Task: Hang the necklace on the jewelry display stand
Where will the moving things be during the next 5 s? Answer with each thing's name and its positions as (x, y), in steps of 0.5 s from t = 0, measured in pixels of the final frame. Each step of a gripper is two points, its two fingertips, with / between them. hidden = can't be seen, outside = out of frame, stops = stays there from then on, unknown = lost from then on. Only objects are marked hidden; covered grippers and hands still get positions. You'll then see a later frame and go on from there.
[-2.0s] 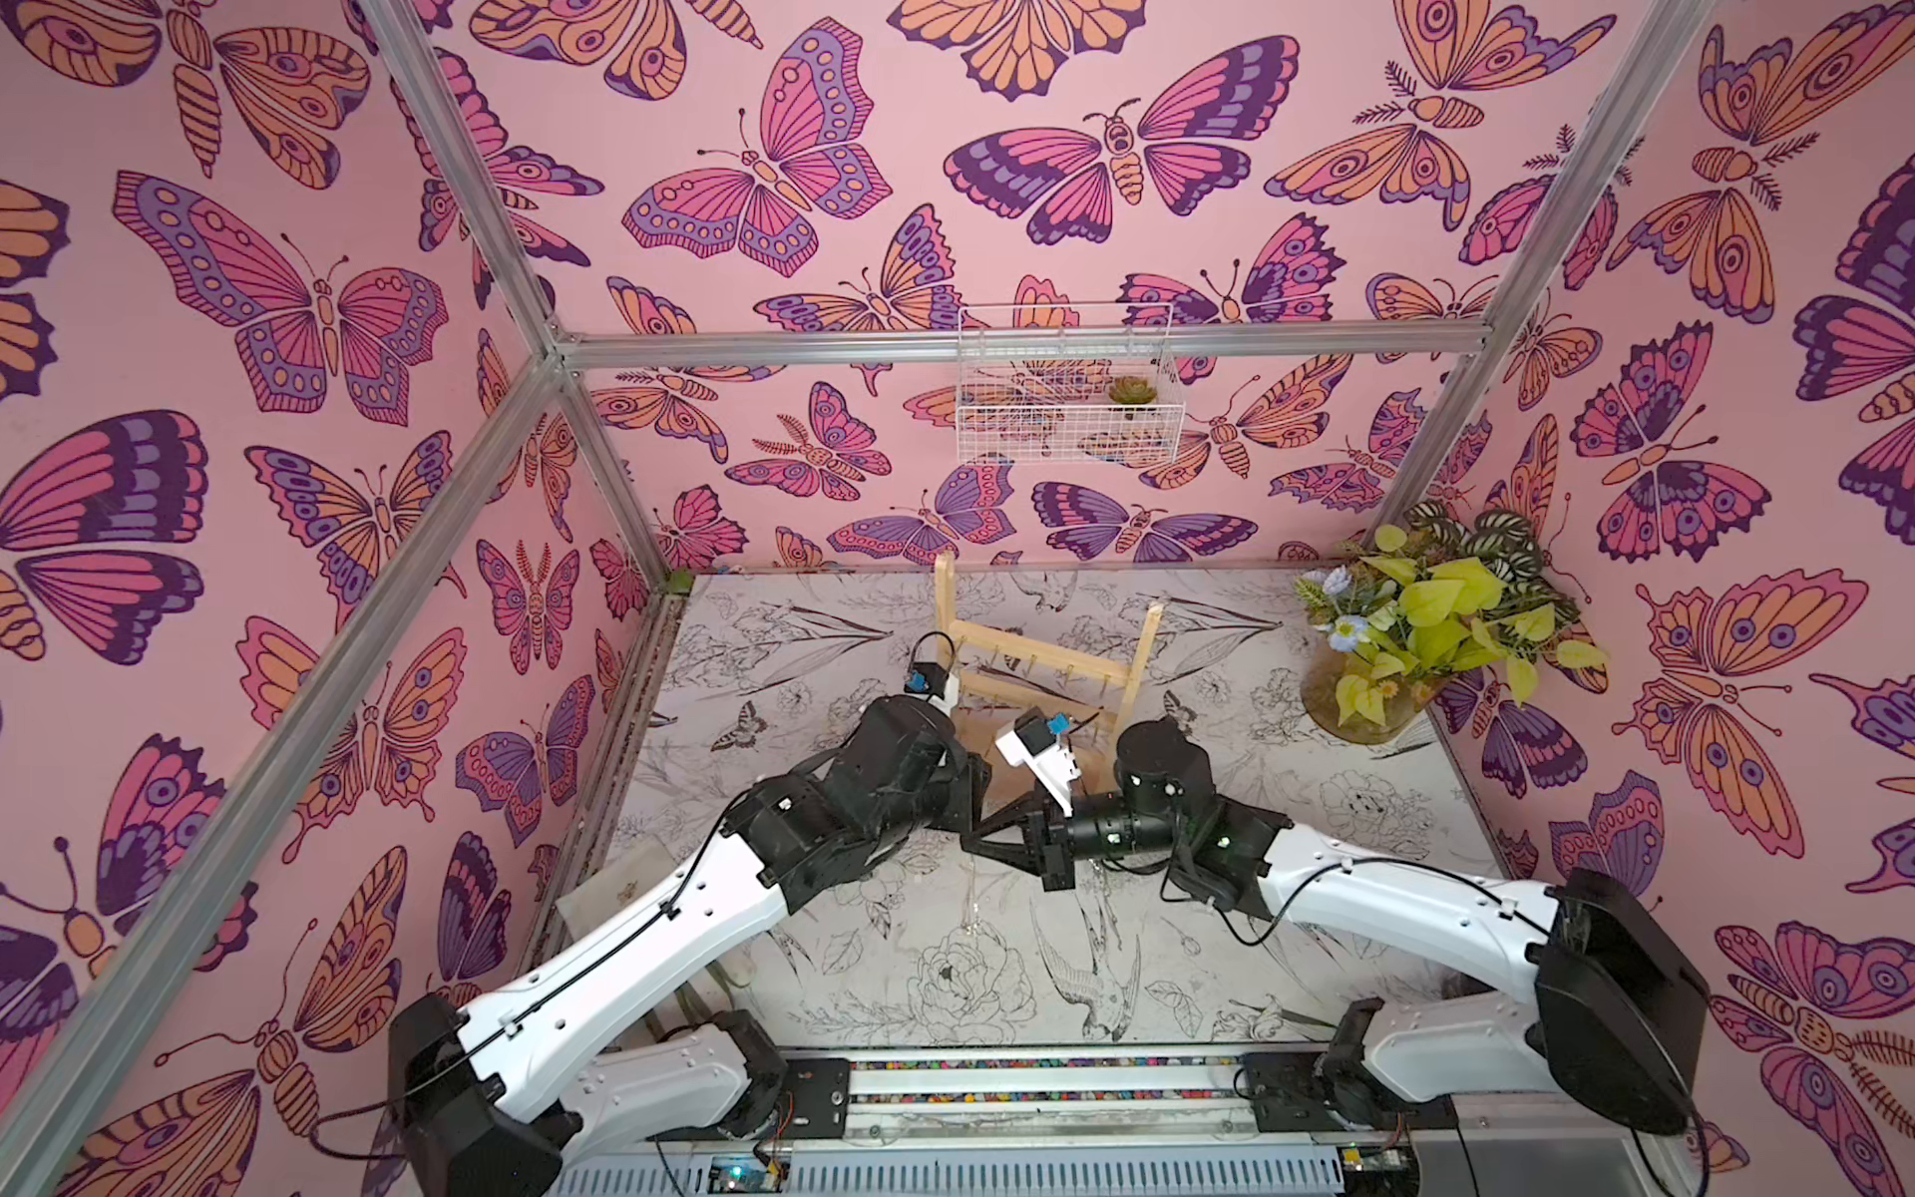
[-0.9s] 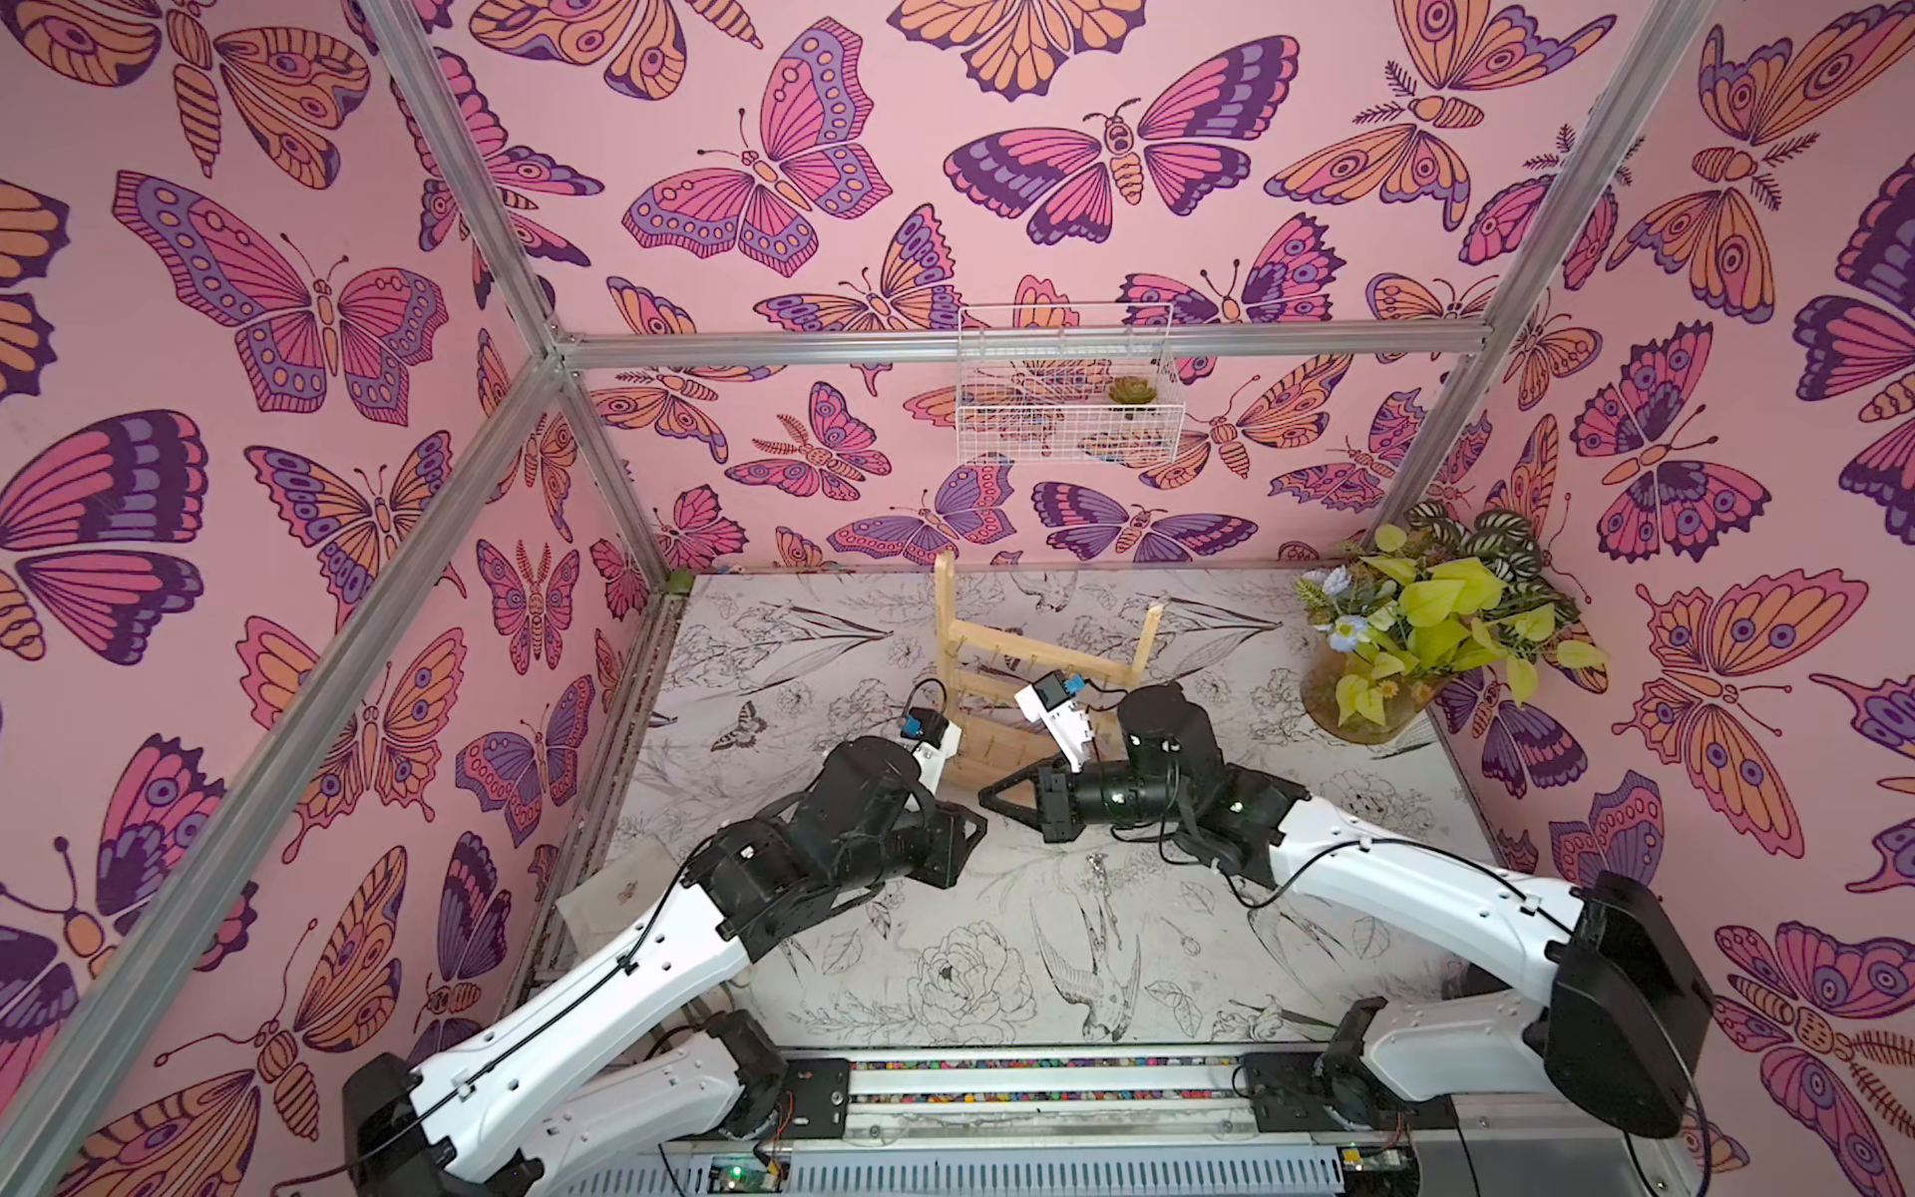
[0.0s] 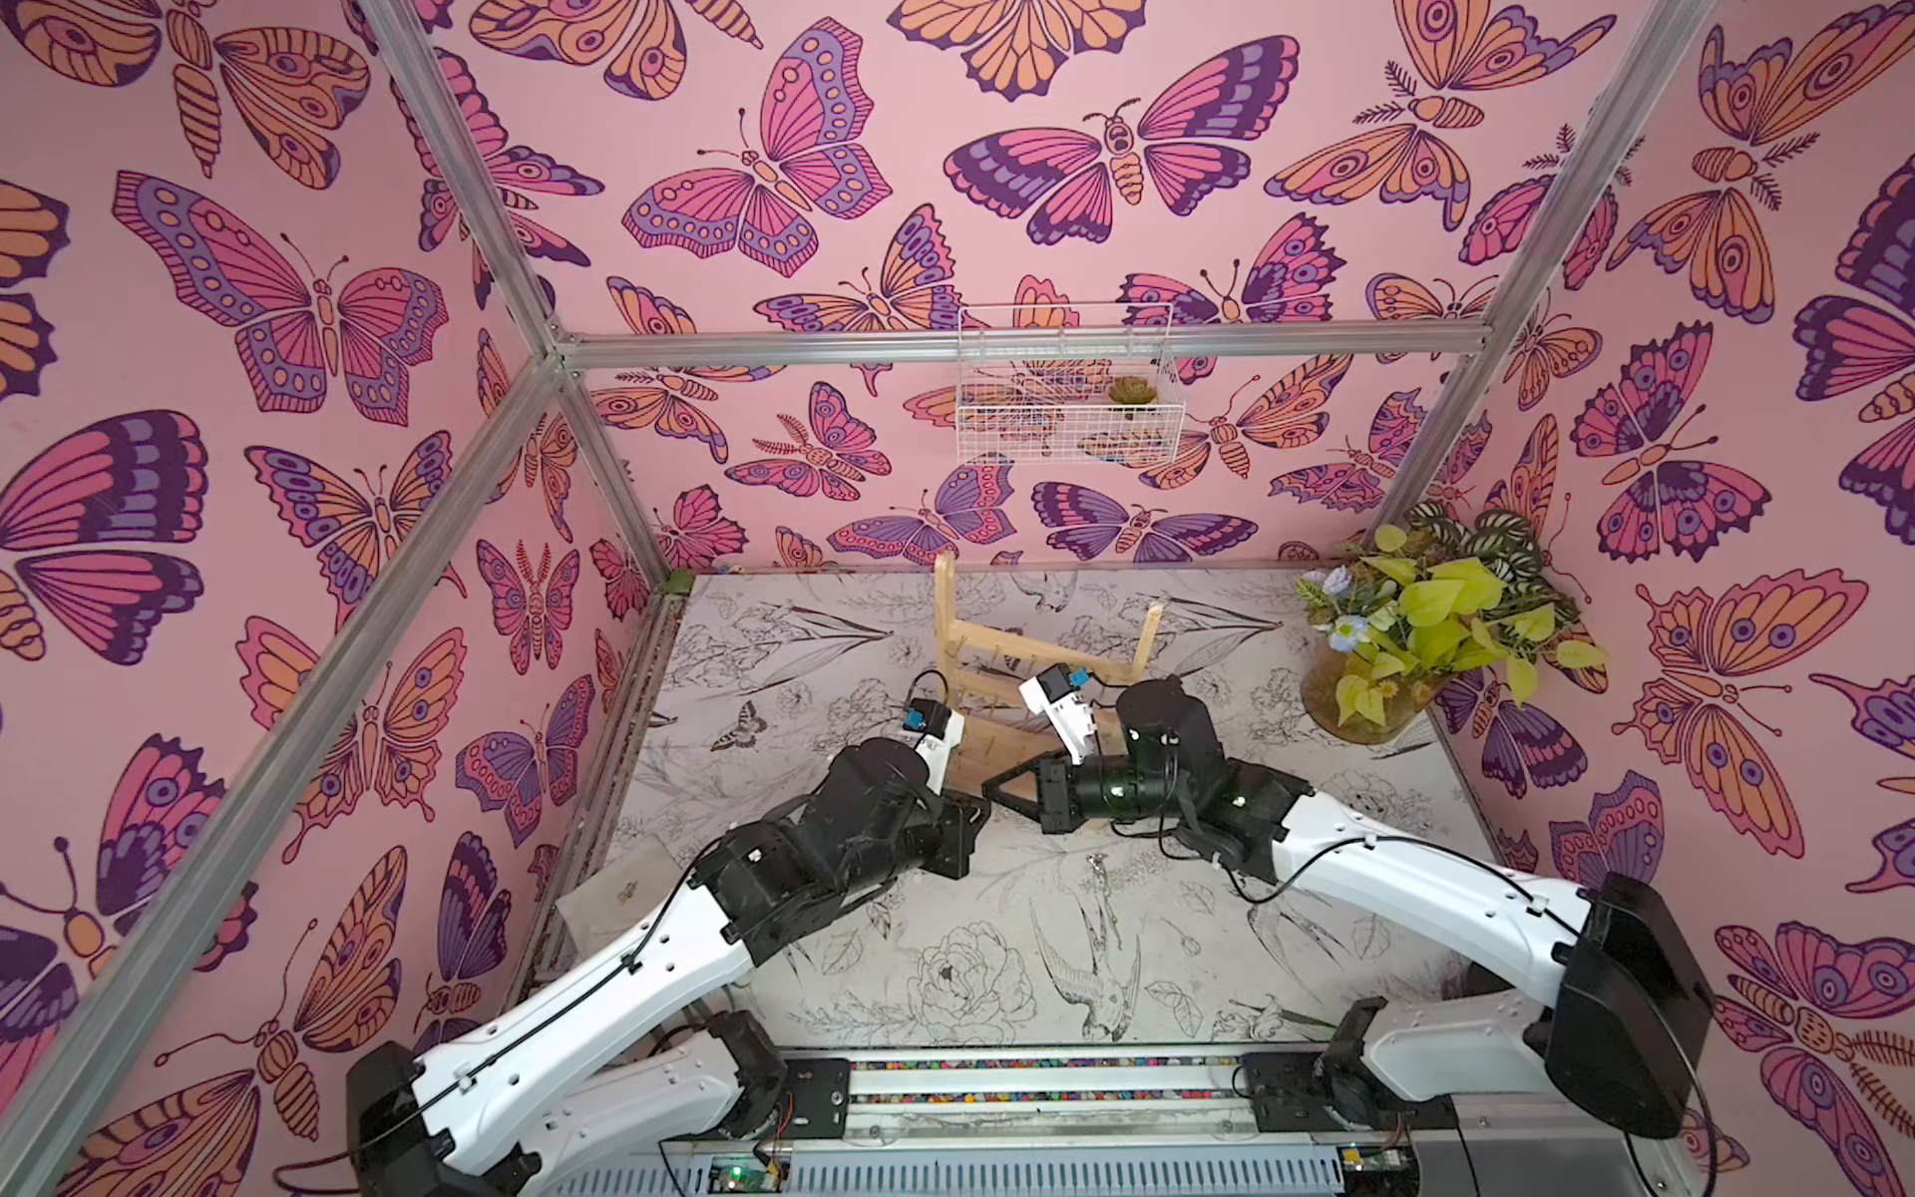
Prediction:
robot's left gripper: (978, 805)/(990, 808) (991, 797)/(1001, 799) (989, 786)/(992, 786) (983, 787)/(996, 790) (986, 788)/(998, 792) (983, 786)/(993, 789) (981, 787)/(989, 789) (973, 783)/(991, 788) (978, 778)/(980, 778) (958, 762)/(958, 762) (948, 744)/(948, 744)

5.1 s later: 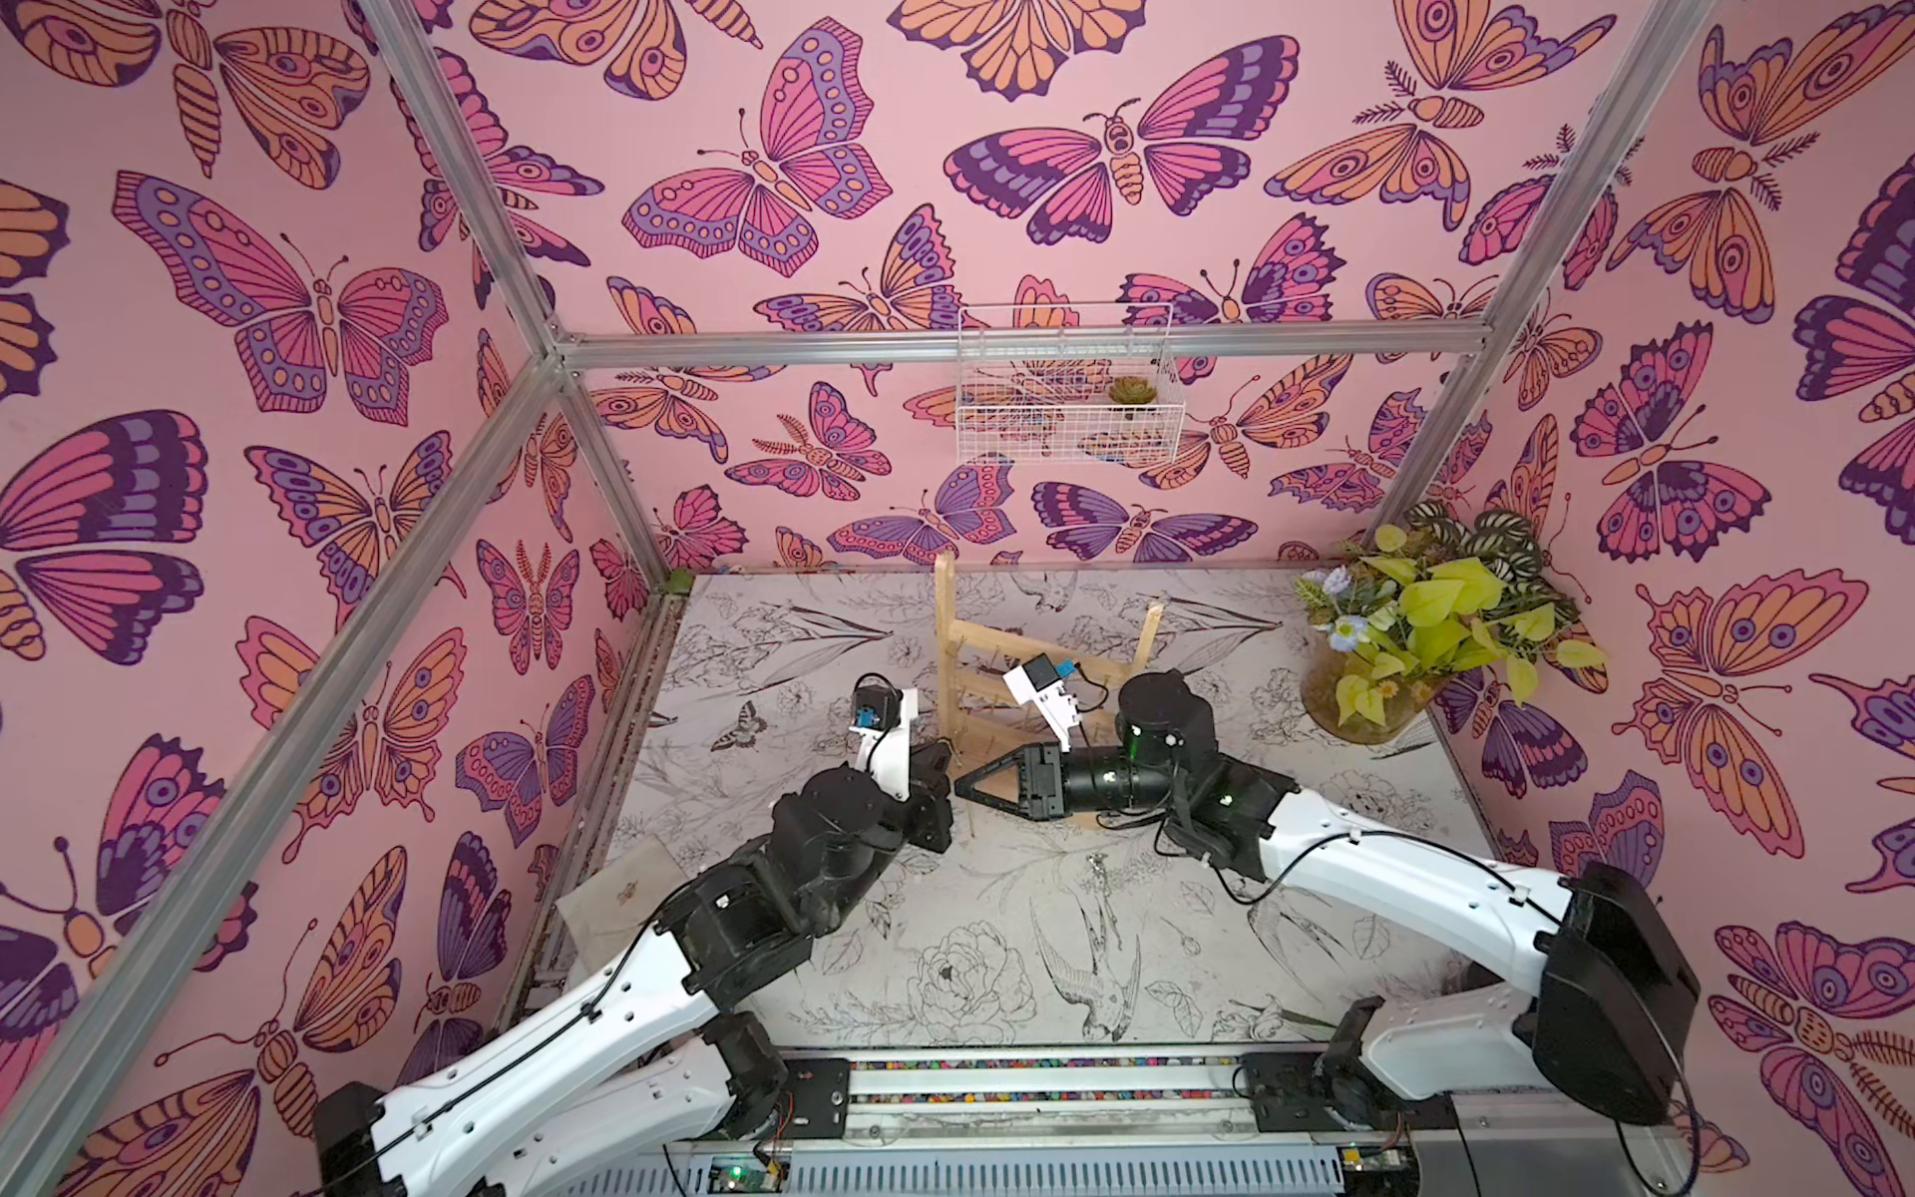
thin chain necklace: (952, 772) (952, 766) (961, 760) (973, 732) (984, 698) stops
robot's left gripper: (948, 742)/(948, 742) (948, 723)/(948, 723) (950, 725)/(950, 725) (957, 719)/(957, 719) (948, 655)/(948, 655) (979, 636)/(979, 636) stops
robot's right gripper: (956, 786)/(959, 786) (952, 782)/(958, 782) (974, 773)/(977, 772) (1001, 741)/(1003, 740) (1017, 666)/(1020, 665) (1022, 657)/(1026, 656) (1017, 662)/(1025, 660) (994, 670)/(1002, 666) (984, 678)/(992, 672) (976, 679)/(983, 676) (963, 684)/(969, 681)

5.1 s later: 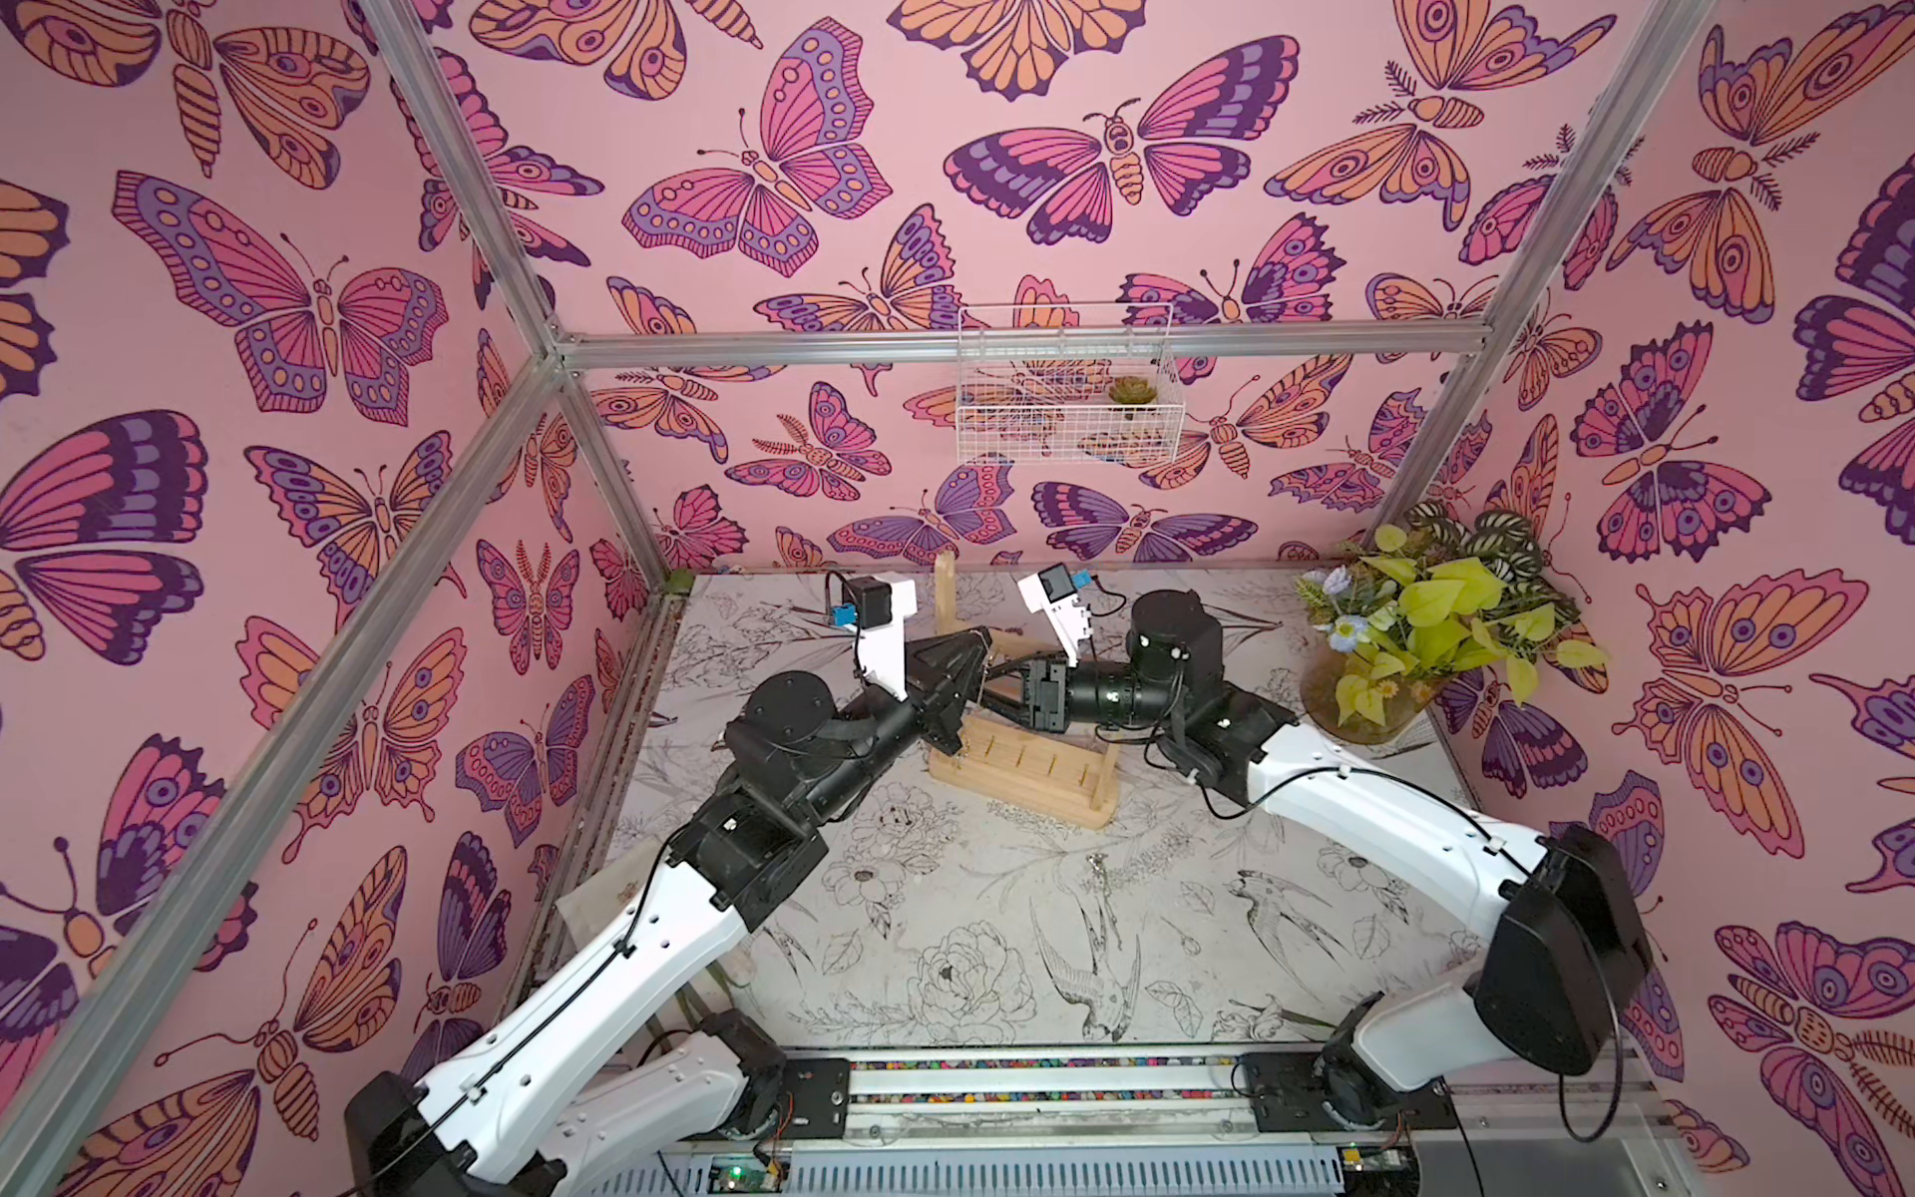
robot's right gripper: (962, 686)/(969, 682) (995, 676)/(1003, 672) (985, 686)/(991, 680) (980, 686)/(987, 681) (973, 689)/(979, 684) (972, 695)/(977, 689) (970, 700)/(975, 694) (966, 695)/(969, 691) (979, 690)/(979, 690) (1019, 681)/(1019, 681) (1029, 677)/(1029, 677)

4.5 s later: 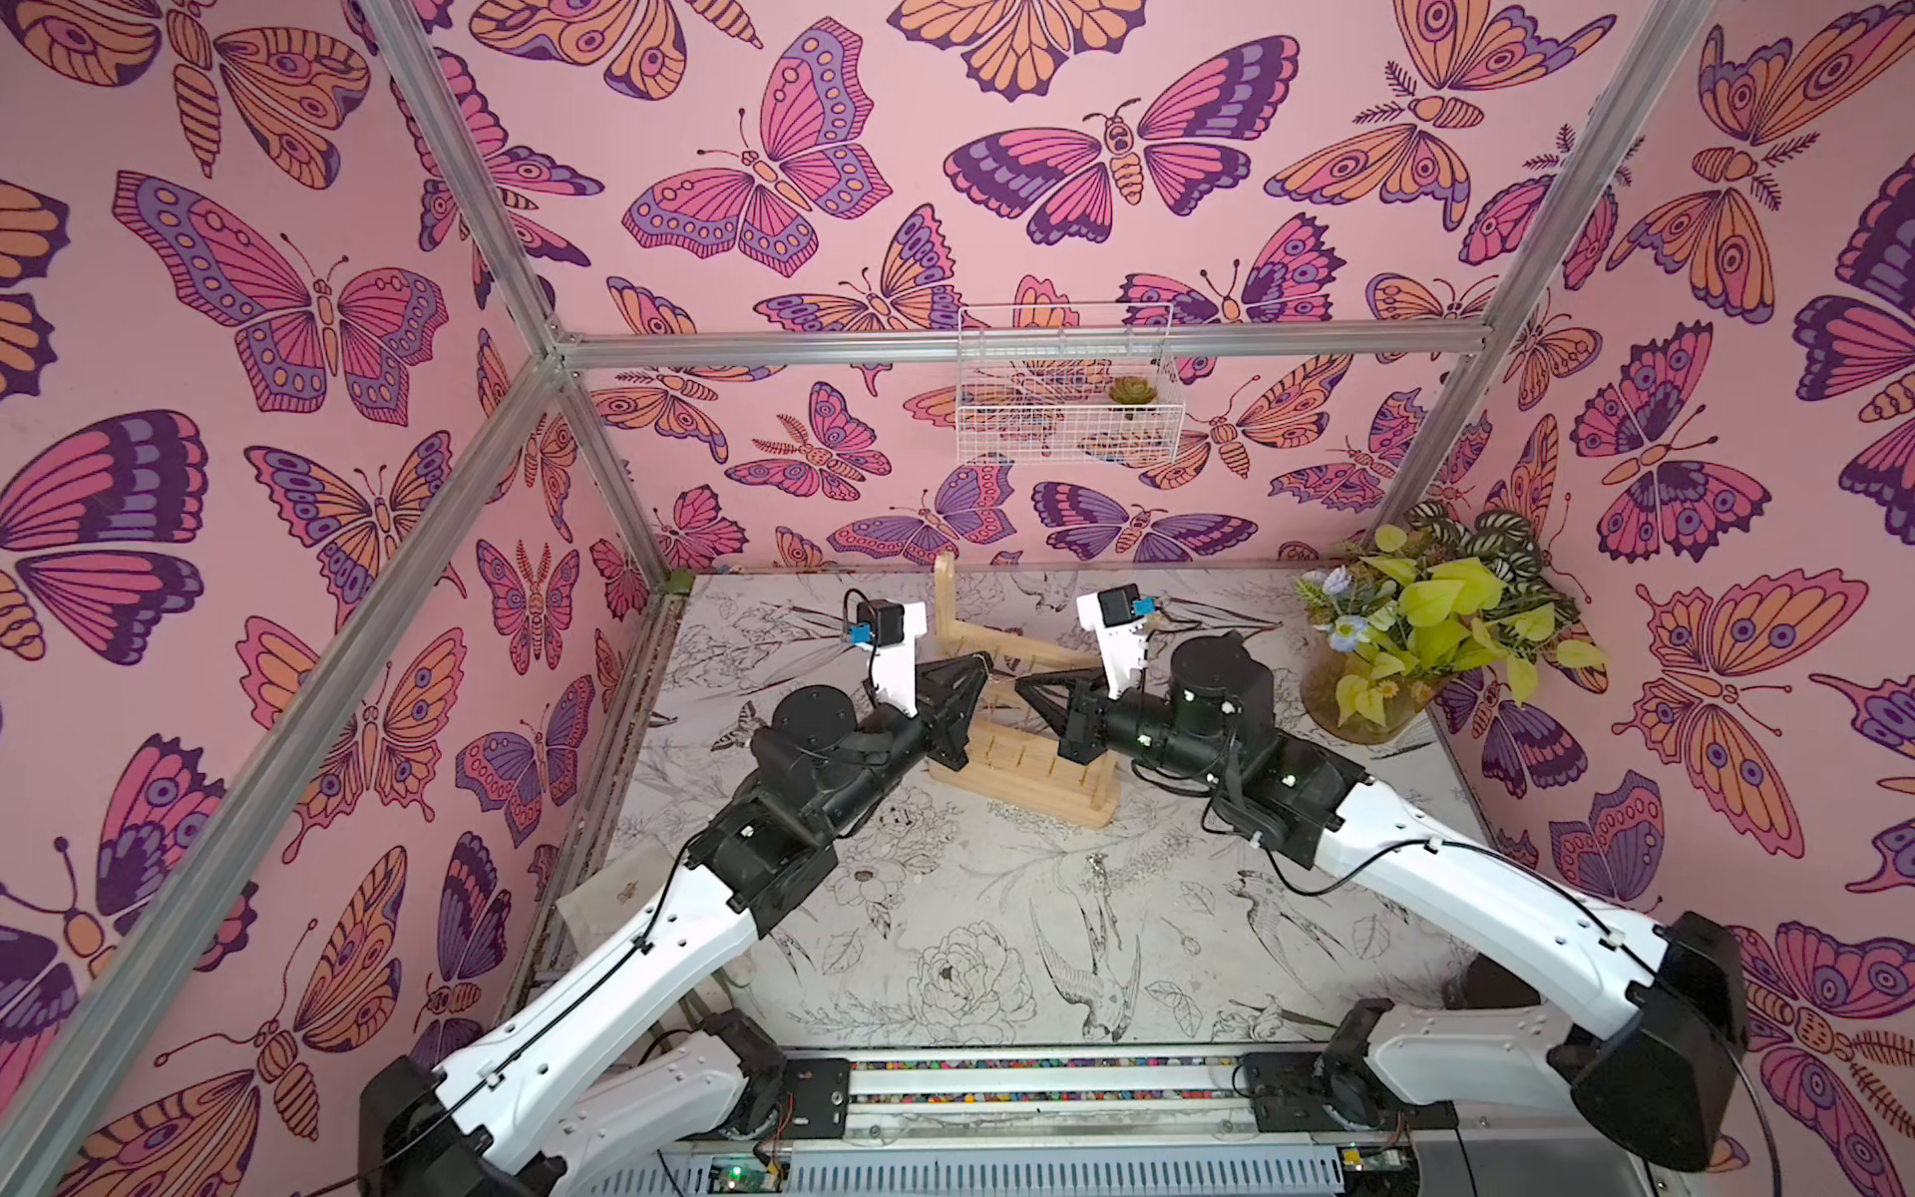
robot's left gripper: (989, 658)/(989, 658) (996, 655)/(996, 655) (997, 649)/(997, 649) (1007, 653)/(1007, 653) (1012, 661)/(1013, 661) (1000, 660)/(1019, 664) (975, 739)/(998, 743) (994, 775)/(1017, 777) (1012, 747)/(1033, 749) (1030, 735)/(1037, 736) (1035, 733)/(1035, 733)

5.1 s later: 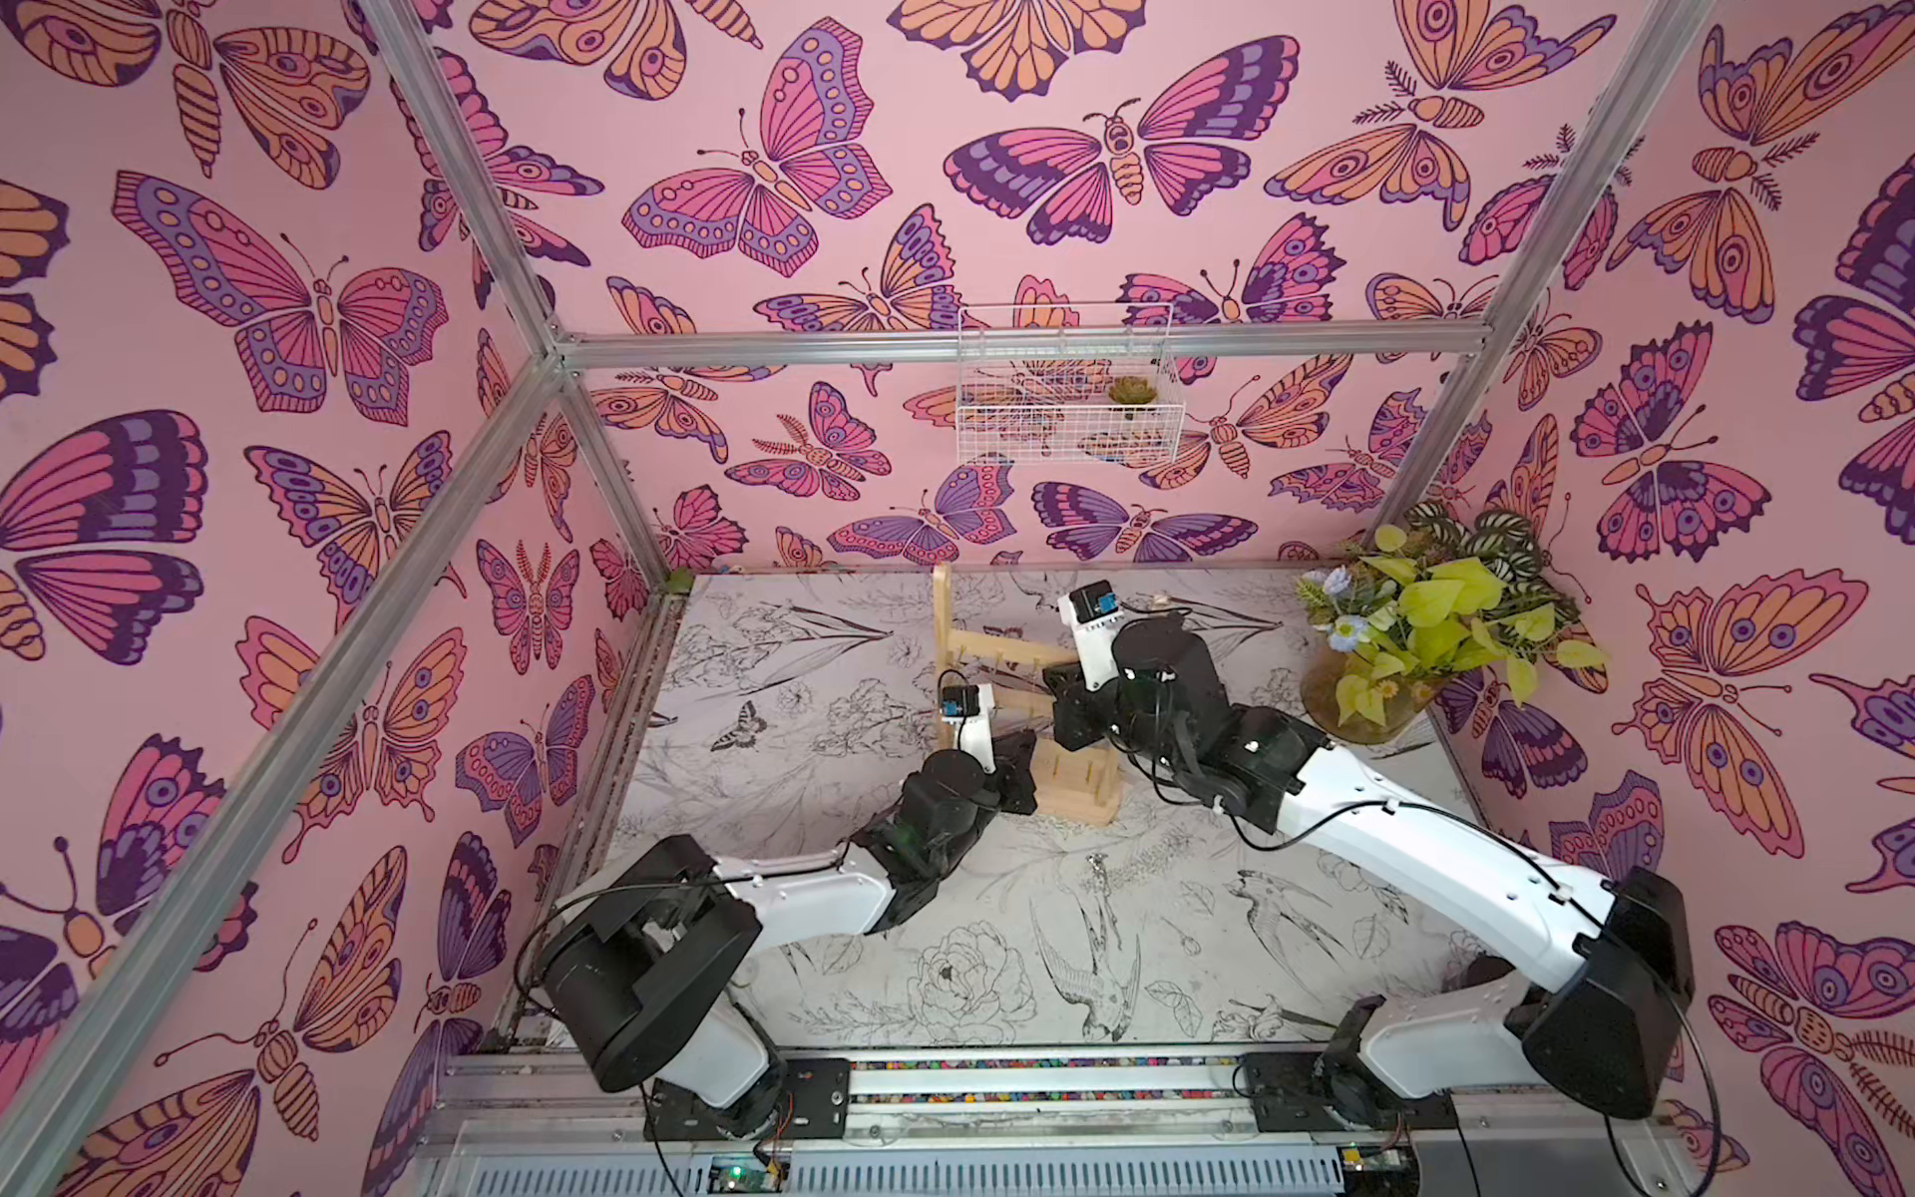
robot's right gripper: (1048, 672)/(1048, 672) (1047, 674)/(1047, 674) (1048, 685)/(1049, 684) (1047, 687)/(1048, 686) (1041, 693)/(1057, 687) (1058, 700)/(1082, 692) (1052, 699)/(1089, 685) (1041, 698)/(1074, 688) (1054, 683)/(1081, 674) (1103, 778)/(1121, 772) (1064, 784)/(1077, 779)

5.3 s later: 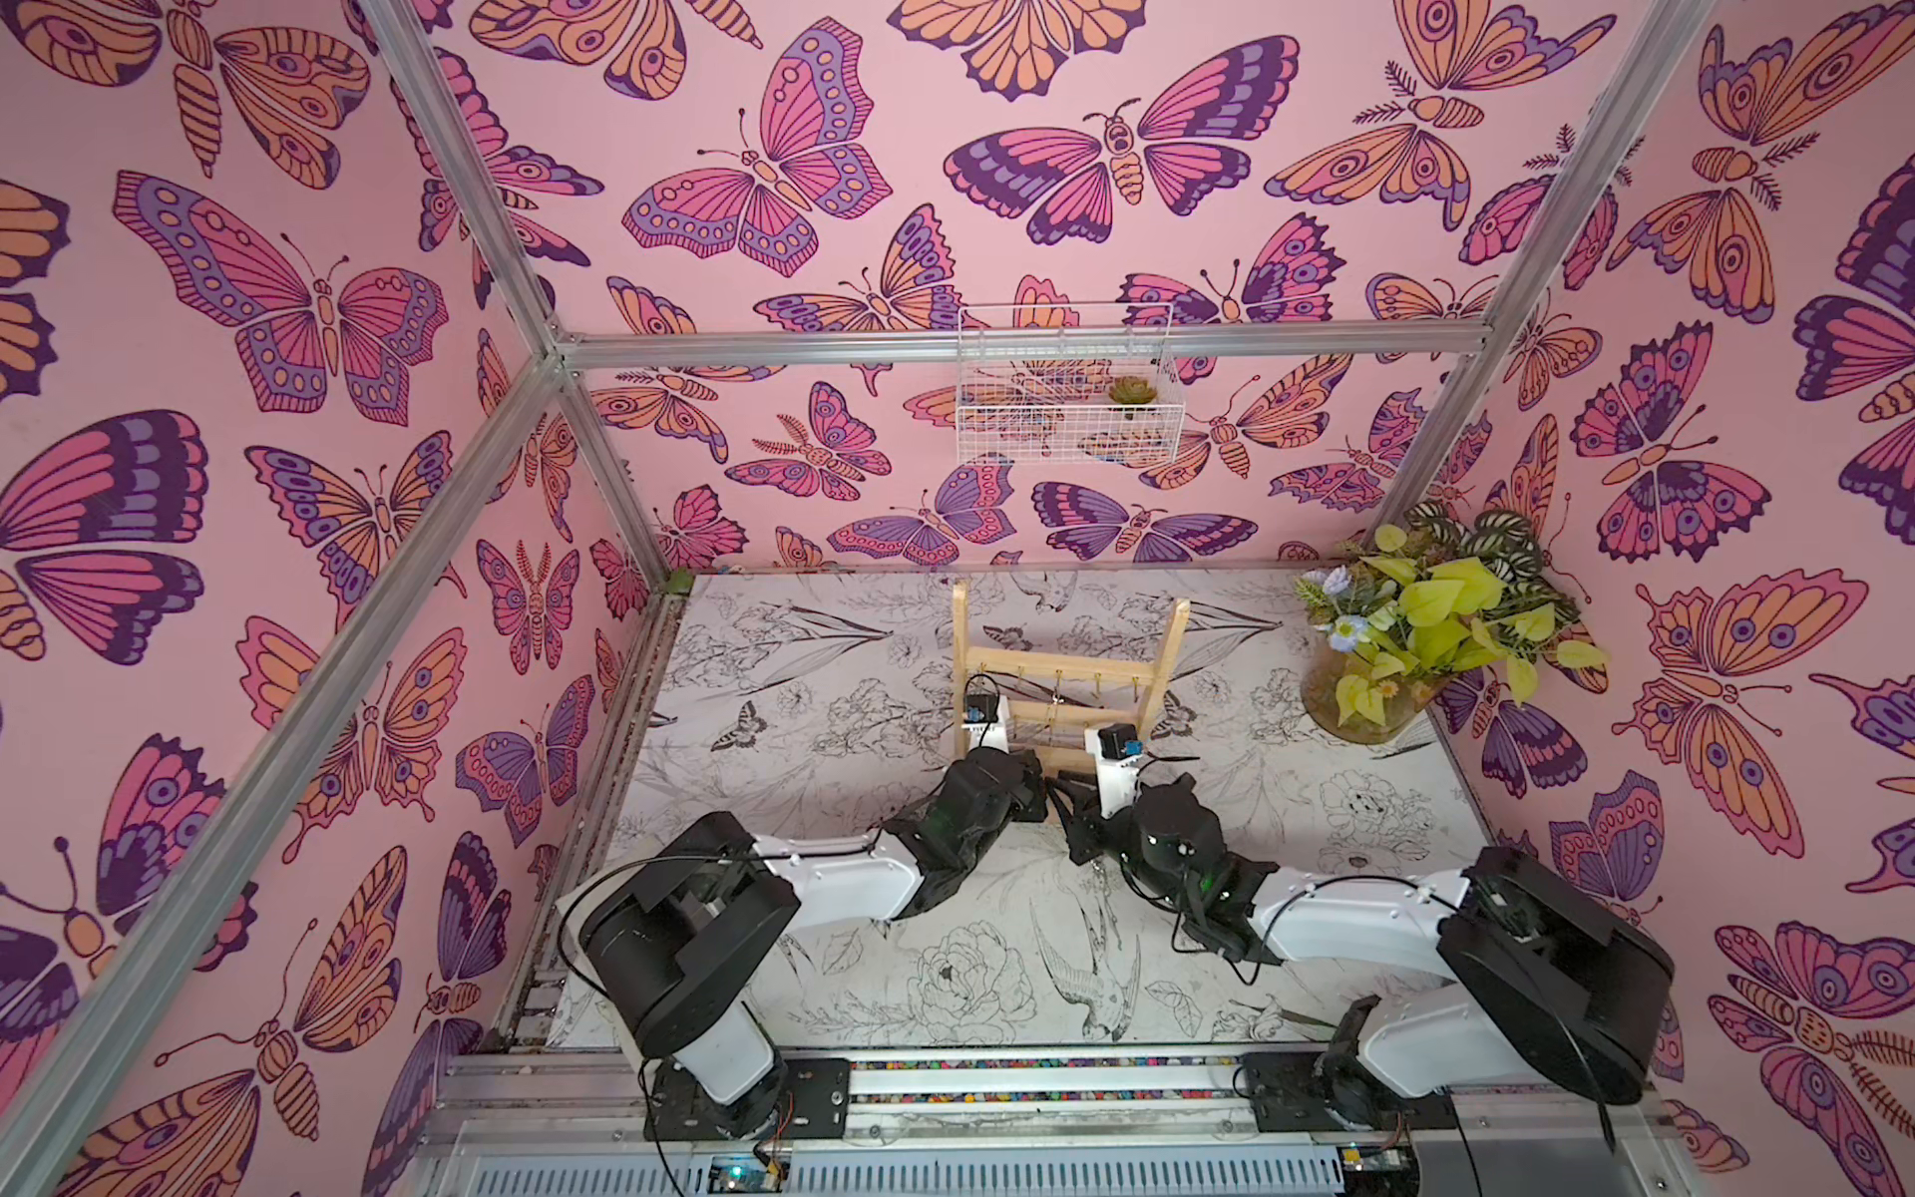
robot's left gripper: (1034, 754)/(1034, 754) (1035, 750)/(1035, 750) (1035, 751)/(1035, 751) (1027, 761)/(1043, 761) (1027, 757)/(1046, 757) (1029, 733)/(1044, 734) (1021, 730)/(1036, 733) (1025, 708)/(1048, 714) (1019, 708)/(1041, 715) (1020, 735)/(1045, 743) (1033, 738)/(1058, 744)
robot's right gripper: (1047, 780)/(1058, 775) (1042, 762)/(1051, 759) (1050, 744)/(1050, 744) (1060, 739)/(1060, 739) (1061, 739)/(1061, 739) (1066, 734)/(1066, 734) (1063, 721)/(1063, 721) (1060, 705)/(1060, 705) stops

